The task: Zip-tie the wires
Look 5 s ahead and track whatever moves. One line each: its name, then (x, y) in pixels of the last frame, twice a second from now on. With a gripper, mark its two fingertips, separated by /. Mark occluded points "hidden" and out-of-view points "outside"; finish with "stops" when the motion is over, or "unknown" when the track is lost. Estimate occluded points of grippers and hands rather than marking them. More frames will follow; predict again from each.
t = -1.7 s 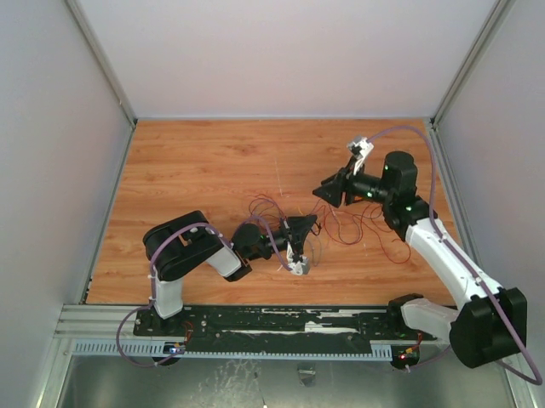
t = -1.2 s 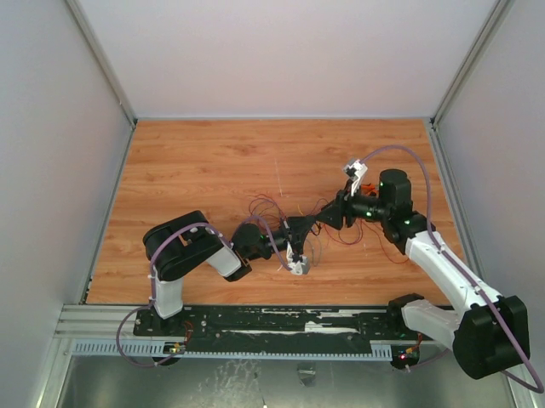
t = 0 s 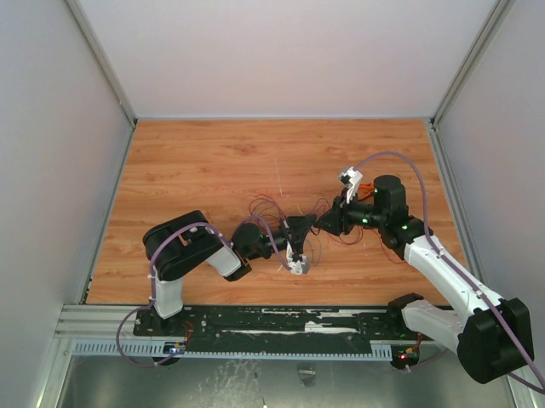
black zip tie: (315, 228) (315, 228) (315, 228) (316, 227) (319, 223) (321, 215) (319, 209) (318, 206) stops
left gripper: (317, 216)/(316, 218) (317, 216)/(316, 218) (317, 215)/(316, 218) (315, 212)/(316, 218) (307, 206)/(313, 221) (288, 191)/(302, 208) (291, 189)/(307, 204) (302, 202)/(314, 215) (311, 202)/(321, 210) (314, 198)/(320, 203) (316, 197)/(319, 201)
right gripper: (318, 218)/(313, 224) (318, 219)/(313, 224) (317, 220)/(314, 224) (315, 218)/(314, 221) (315, 213)/(314, 215) (315, 202)/(315, 205) (315, 193)/(315, 196) stops

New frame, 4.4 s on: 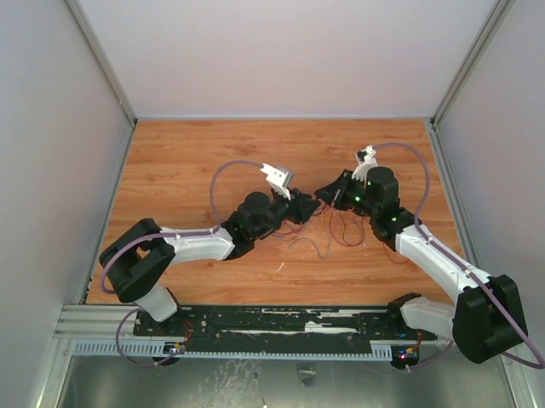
black zip tie: (318, 205) (317, 205) (317, 205) (316, 205) (315, 206) (314, 203) (313, 201) (313, 198) (316, 189) (322, 184) (327, 181)
right gripper: (315, 191)/(315, 194) (315, 191)/(315, 194) (314, 191)/(314, 194) (313, 190)/(313, 192) (312, 190)/(312, 192) (310, 185)/(310, 188) (311, 180)/(311, 182) (315, 173)/(315, 176) (324, 161)/(324, 164) (334, 155)/(335, 158) (343, 153)/(344, 155)

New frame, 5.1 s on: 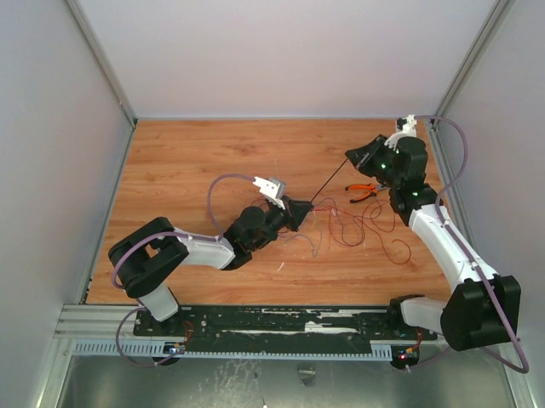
bundle of coloured wires: (332, 224) (332, 224) (327, 221) (320, 216) (317, 215) stops
black zip tie: (328, 181) (321, 190) (315, 174) (306, 161) (304, 159) (304, 156) (297, 152) (289, 152) (282, 150) (279, 149) (276, 148)
left gripper: (313, 203)/(313, 206) (309, 207)/(309, 209) (302, 197)/(302, 200) (295, 183)/(295, 186) (293, 182)/(293, 185) (292, 180)/(292, 183) (286, 178)/(286, 181) (279, 178)/(279, 182) (272, 176)/(272, 180) (270, 176)/(270, 179) (267, 175)/(267, 179)
right gripper: (345, 152)/(346, 155) (339, 154)/(345, 163) (342, 165)/(343, 189) (339, 169)/(320, 195) (303, 175)/(291, 207) (299, 178)/(289, 200) (302, 183)/(298, 190) (312, 184)/(310, 189) (319, 184)/(317, 188) stops

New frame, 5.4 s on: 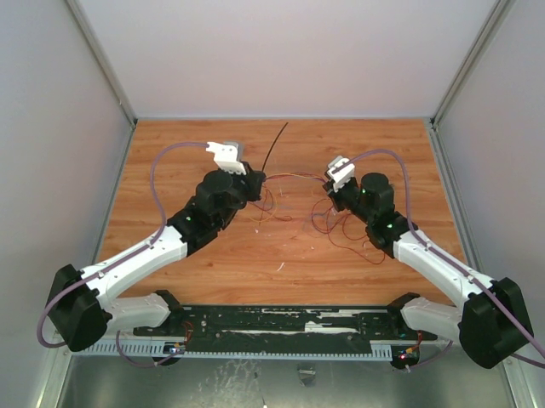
bundle of coloured wires: (314, 212) (310, 212) (305, 214) stops
right gripper: (325, 182)/(323, 186) (320, 187)/(314, 195) (317, 186)/(306, 204) (310, 177)/(300, 198) (296, 170)/(290, 183) (288, 173)/(287, 177) (299, 178)/(297, 181) (307, 183)/(303, 189) (304, 187)/(298, 200) (289, 192)/(282, 201) (282, 196)/(279, 200)

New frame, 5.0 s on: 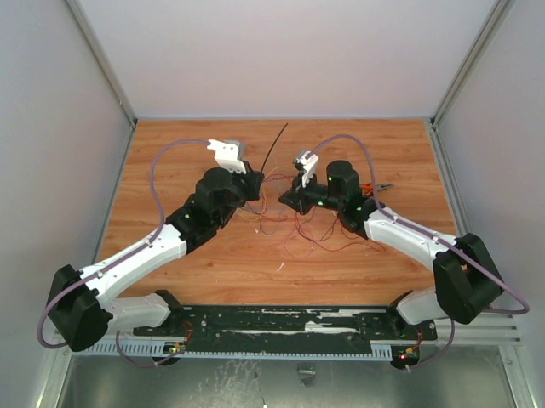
right gripper: (282, 196)/(278, 200) (301, 196)/(298, 200) (320, 196)/(318, 200) (322, 198)/(317, 204) (320, 202)/(313, 212) (319, 198)/(311, 206) (307, 181)/(300, 188) (307, 176)/(301, 189) (318, 179)/(314, 187) (331, 182)/(329, 186) (348, 183)/(346, 188)

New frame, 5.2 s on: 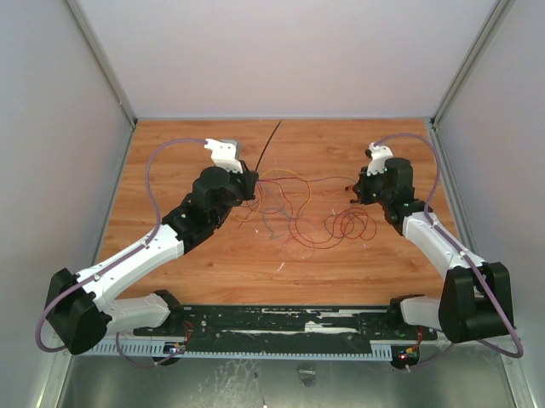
right gripper: (356, 184)/(353, 189) (340, 188)/(332, 194) (305, 192)/(298, 201) (286, 194)/(279, 202) (299, 193)/(295, 199) (312, 194)/(309, 197) (310, 195)/(305, 200) (305, 189)/(298, 198) (299, 177)/(292, 188) (294, 175)/(286, 187) (290, 176)/(281, 189)

